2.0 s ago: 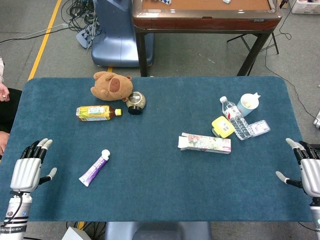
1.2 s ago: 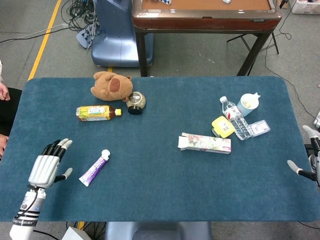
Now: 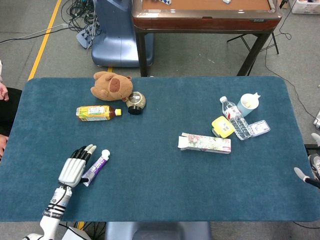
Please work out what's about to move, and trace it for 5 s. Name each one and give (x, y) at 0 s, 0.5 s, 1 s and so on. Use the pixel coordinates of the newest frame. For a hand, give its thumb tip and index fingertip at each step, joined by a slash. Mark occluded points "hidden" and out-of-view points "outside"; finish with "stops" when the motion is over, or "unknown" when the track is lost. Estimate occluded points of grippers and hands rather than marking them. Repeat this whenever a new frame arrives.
purple toothpaste tube: (95, 169) (95, 167) (91, 161) (90, 160) (90, 160) (90, 160) (93, 157) (100, 151) (115, 148) (123, 148) (129, 151)
left robot hand: (94, 174)/(95, 146) (96, 173)/(97, 146) (89, 164)/(89, 137) (89, 166)/(91, 142) (92, 166)/(94, 149) (92, 164)/(92, 152) (92, 161)/(92, 152) (99, 155)/(100, 147) (114, 153)/(115, 144) (122, 153)/(122, 145) (128, 156)/(129, 147)
right robot hand: (294, 169)/(312, 134) (297, 169)/(314, 135) (297, 170)/(316, 136) (298, 171)/(317, 138) (300, 172)/(319, 139) (301, 172)/(319, 139) (298, 172)/(318, 138) (273, 165)/(281, 130) (214, 162)/(205, 134) (175, 160)/(162, 138) (163, 161)/(149, 141)

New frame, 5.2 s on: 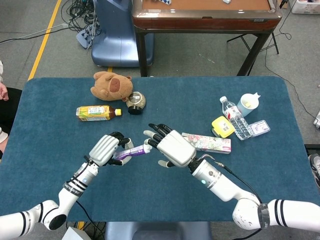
purple toothpaste tube: (131, 152) (131, 151) (131, 148) (130, 148) (130, 148) (134, 148) (134, 146) (133, 146) (131, 144) (130, 142) (130, 140)
left robot hand: (130, 157)/(131, 148) (130, 155)/(130, 146) (127, 153)/(129, 145) (126, 153)/(127, 145) (126, 154)/(127, 145) (130, 152)/(131, 143) (130, 152)/(132, 143) (131, 151)/(132, 141) (129, 149)/(129, 139) (128, 146)/(128, 137) (127, 145)/(127, 136)
right robot hand: (158, 162)/(145, 142) (161, 161)/(148, 142) (165, 162)/(153, 142) (161, 164)/(151, 143) (155, 164)/(146, 125) (139, 156)/(134, 119) (132, 151)/(128, 117) (130, 145)/(125, 116) (132, 138)/(124, 113) (136, 133)/(127, 109) (138, 130)/(128, 105)

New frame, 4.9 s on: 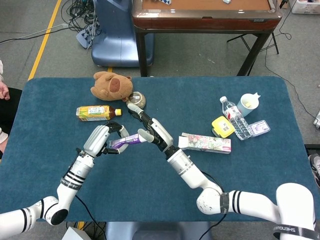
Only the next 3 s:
purple toothpaste tube: (130, 140) (129, 141) (128, 141) (124, 143) (120, 148) (116, 150) (116, 149)
left robot hand: (127, 145)/(127, 136) (127, 145)/(127, 136) (126, 144)/(126, 136) (122, 147)/(122, 139) (117, 151)/(118, 144) (110, 151)/(117, 137) (88, 148)/(94, 130)
right robot hand: (138, 130)/(128, 106) (136, 131)/(126, 104) (135, 133)/(123, 106) (145, 135)/(134, 106) (163, 135)/(154, 104) (187, 138)/(182, 106) (213, 148)/(212, 113)

